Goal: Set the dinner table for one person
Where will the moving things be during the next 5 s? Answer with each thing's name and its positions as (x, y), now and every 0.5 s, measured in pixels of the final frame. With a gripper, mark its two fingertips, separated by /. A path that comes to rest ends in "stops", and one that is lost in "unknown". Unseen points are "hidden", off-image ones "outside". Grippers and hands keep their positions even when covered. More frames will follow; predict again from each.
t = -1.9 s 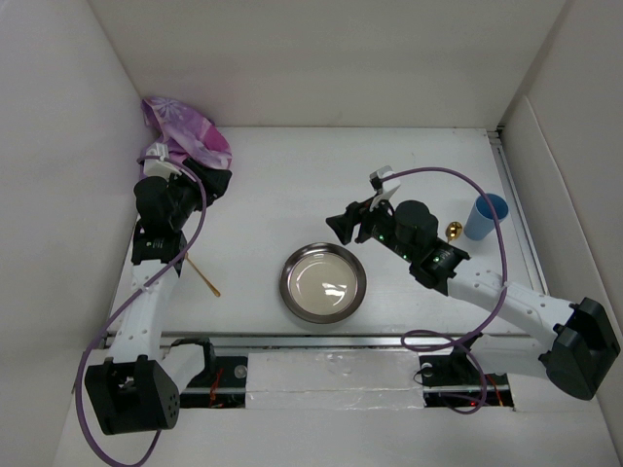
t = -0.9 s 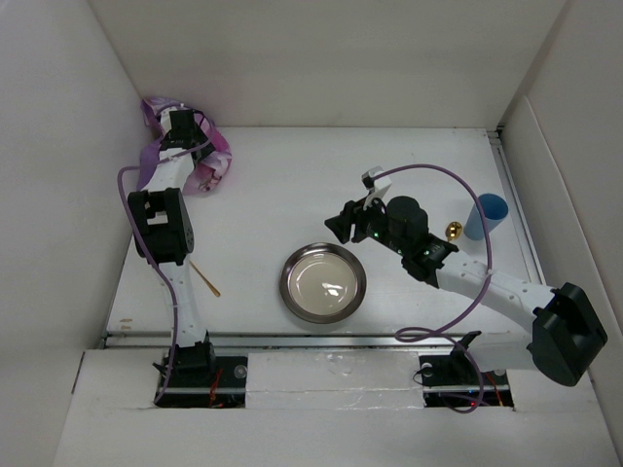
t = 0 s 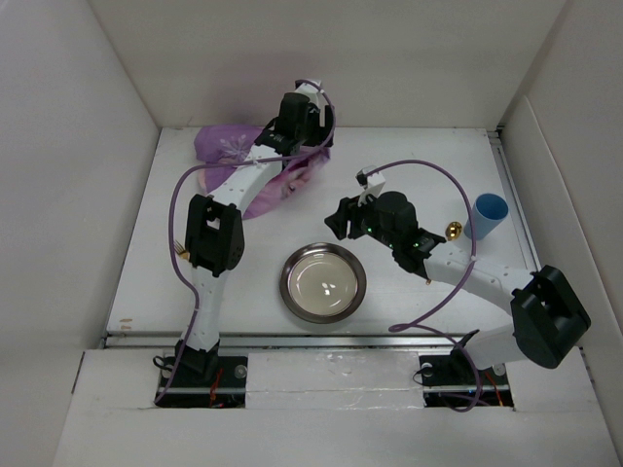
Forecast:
purple Elsa placemat: (258, 167) (270, 172) (266, 170) (264, 167) (267, 168) (268, 168) (260, 172) (264, 175) (270, 173) (276, 157) (306, 101)
robot's left gripper: (304, 130)/(331, 133) (280, 138)/(294, 137) (319, 196)/(337, 198) (323, 184)/(335, 189) (323, 191)/(332, 197) (324, 193)/(326, 194) (304, 121)/(306, 122) (295, 79)/(298, 79) (292, 71)/(295, 71) (259, 58)/(262, 58) (200, 57)/(203, 56)
robot's right gripper: (325, 219)/(339, 213) (343, 209)/(343, 208) (368, 196)/(376, 195) (394, 189)/(402, 190) (392, 191)/(400, 192) (390, 193)/(398, 194) (348, 214)/(350, 214) (286, 213)/(303, 212) (258, 225)/(275, 224) (296, 190)/(296, 190) (375, 46)/(375, 46)

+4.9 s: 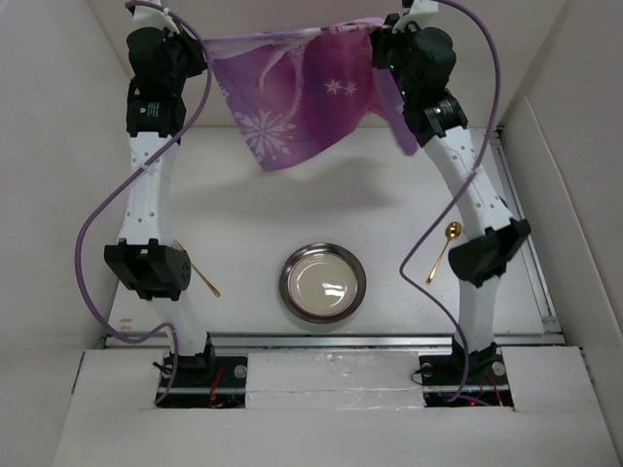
purple Elsa placemat: (307, 88) (300, 165) (306, 126) (310, 140) (311, 186) (310, 191) (305, 192) (317, 168) (317, 178) (315, 186) (315, 186)
robot's left gripper: (194, 43)/(197, 42) (221, 117)/(224, 116) (211, 44)/(214, 43) (211, 120)/(213, 119) (208, 166)/(210, 165) (203, 168)/(205, 167) (209, 164)/(211, 162) (218, 159)/(220, 158) (217, 192)/(230, 184) (215, 169)/(228, 160) (234, 190)/(244, 183)
robot's right gripper: (373, 29)/(373, 29) (368, 179)/(368, 179) (382, 51)/(382, 51) (372, 147)/(379, 145) (385, 197)/(398, 197) (378, 228)/(391, 232) (366, 196)/(372, 200) (387, 164)/(387, 164) (402, 177)/(402, 177) (407, 167)/(411, 172) (393, 187)/(393, 188)

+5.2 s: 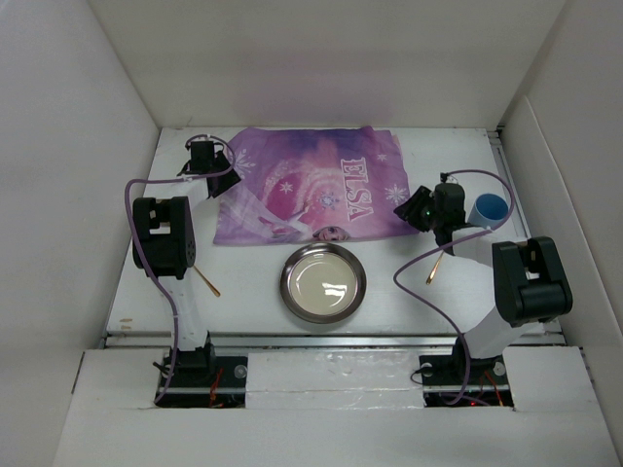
purple Elsa placemat: (315, 186) (315, 186) (319, 188) (327, 194) stops
round metal plate: (323, 282) (323, 282) (323, 282) (323, 282) (323, 282) (323, 282) (323, 282) (323, 282) (322, 282) (319, 282) (318, 262)
robot's left gripper: (228, 187)/(239, 180) (238, 142)/(250, 136) (274, 151)/(284, 145) (264, 156)/(275, 149) (233, 219)/(244, 211) (225, 260)/(240, 248) (228, 255)/(239, 242) (229, 248)/(230, 246) (218, 251)/(233, 233) (245, 211)/(248, 209) (250, 188)/(256, 188)
robot's right gripper: (395, 209)/(403, 214) (409, 223)/(420, 229) (419, 225)/(419, 225) (424, 238)/(435, 245) (394, 214)/(394, 214) (363, 228)/(369, 227) (356, 251)/(362, 249) (354, 255)/(360, 254) (353, 277)/(366, 274) (350, 286)/(350, 286) (347, 251)/(347, 251)

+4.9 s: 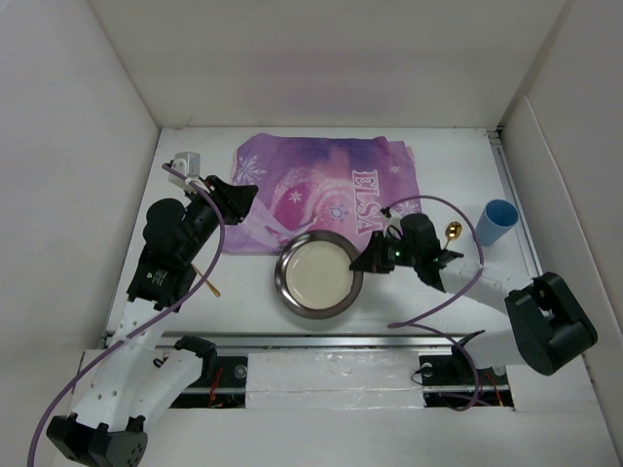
round metal plate: (318, 274) (315, 195) stops
gold fork: (195, 268) (195, 268) (195, 268) (195, 268) (195, 268) (195, 268) (195, 268) (192, 268) (184, 269) (188, 255) (217, 216)
robot's left gripper: (250, 186)/(256, 185) (245, 198)/(254, 199) (246, 198)/(254, 199) (246, 199)/(255, 200) (240, 203)/(250, 202) (209, 222)/(223, 212) (194, 263)/(205, 251) (189, 282)/(198, 272) (180, 273)/(186, 267) (182, 262)/(184, 260) (222, 182)/(225, 181)
robot's right gripper: (349, 266)/(349, 266) (344, 195)/(344, 195) (348, 193)/(348, 193) (345, 195)/(345, 195) (346, 189)/(352, 194) (355, 212)/(364, 216) (362, 212)/(371, 212) (366, 217)/(375, 217) stops

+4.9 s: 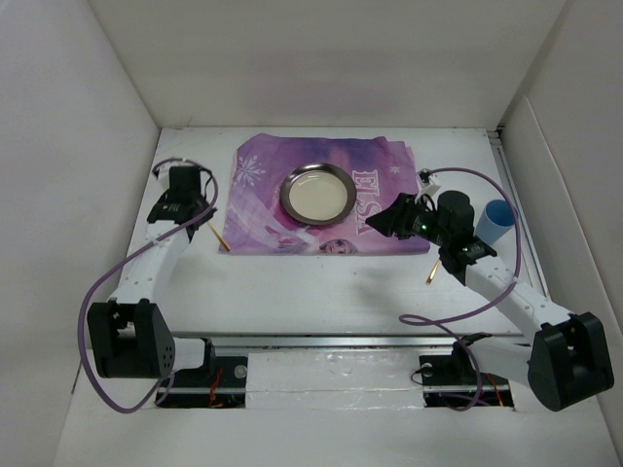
gold fork: (205, 221) (244, 204) (259, 196) stops
blue plastic cup: (495, 222) (495, 222) (495, 222) (495, 222) (495, 222) (495, 222) (495, 222) (495, 222) (492, 215) (495, 204) (503, 212)
robot's left gripper: (200, 215)/(202, 214) (259, 170)/(261, 170) (258, 187)/(261, 187) (258, 196)/(261, 196) (256, 194)/(260, 195) (256, 186)/(263, 186) (250, 186)/(252, 187) (263, 239)/(266, 240) (259, 238)/(263, 240) stops
robot's right gripper: (365, 220)/(374, 220) (369, 217)/(378, 217) (368, 218)/(377, 218) (368, 218)/(377, 219) (366, 220)/(375, 221) (373, 219)/(373, 219) (407, 216)/(407, 216) (442, 243)/(450, 248) (447, 246)/(453, 250) (446, 245)/(452, 249) (442, 250)/(448, 253)

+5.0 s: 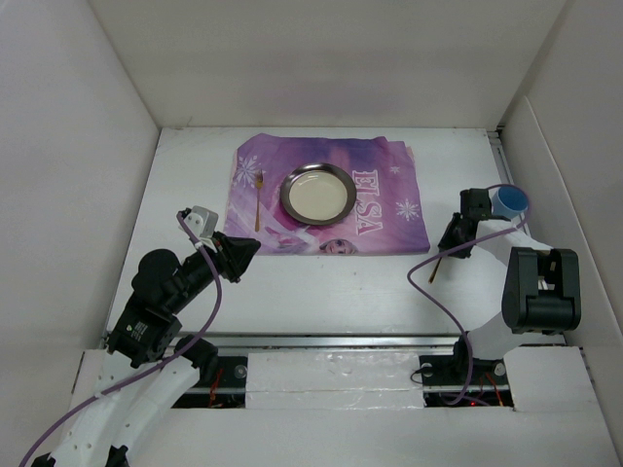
gold spoon: (444, 252) (445, 253) (416, 218) (378, 200) (374, 197) stops
blue plastic cup: (503, 212) (500, 209) (500, 209) (500, 209) (500, 209) (500, 209) (500, 209) (500, 209) (500, 209) (474, 178) (428, 145)
robot's right gripper: (442, 250)/(448, 253) (443, 254)/(443, 254) (422, 225)/(422, 225) (372, 194)/(372, 194) (374, 199)/(374, 199) (373, 201)/(373, 201) (372, 190)/(382, 192) (487, 165)/(495, 171) (485, 186)/(495, 192) (479, 184)/(479, 184) (408, 125)/(408, 125)

